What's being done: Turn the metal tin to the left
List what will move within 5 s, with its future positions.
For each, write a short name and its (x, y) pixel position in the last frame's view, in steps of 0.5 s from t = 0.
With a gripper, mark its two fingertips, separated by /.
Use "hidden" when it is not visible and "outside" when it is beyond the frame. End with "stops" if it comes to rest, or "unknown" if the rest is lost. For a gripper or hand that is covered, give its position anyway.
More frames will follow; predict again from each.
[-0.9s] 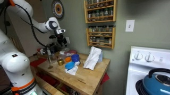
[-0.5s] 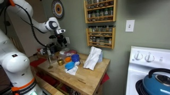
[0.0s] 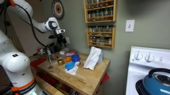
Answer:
gripper: (66, 46)/(62, 47) (56, 47)/(52, 47) (53, 49)/(48, 48) (52, 51)/(47, 50) (52, 54)/(47, 53) (53, 55)/(48, 54) (53, 56)/(48, 54) (54, 55)/(49, 54) (54, 56)/(49, 54) (54, 57)/(49, 55) (53, 57)/(50, 56)

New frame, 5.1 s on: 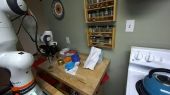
rectangular metal tin: (52, 59) (52, 57) (52, 55) (52, 55) (52, 56) (52, 58) (52, 58) stops
gripper: (53, 57)/(50, 56) (54, 55)/(50, 55) (54, 53)/(49, 53) (54, 52)/(50, 53) (54, 53)/(49, 54) (54, 55)/(49, 56) (54, 55)/(50, 57) (55, 55)/(50, 57) (56, 51)/(50, 53) (55, 47)/(48, 48) (54, 45)/(47, 45)

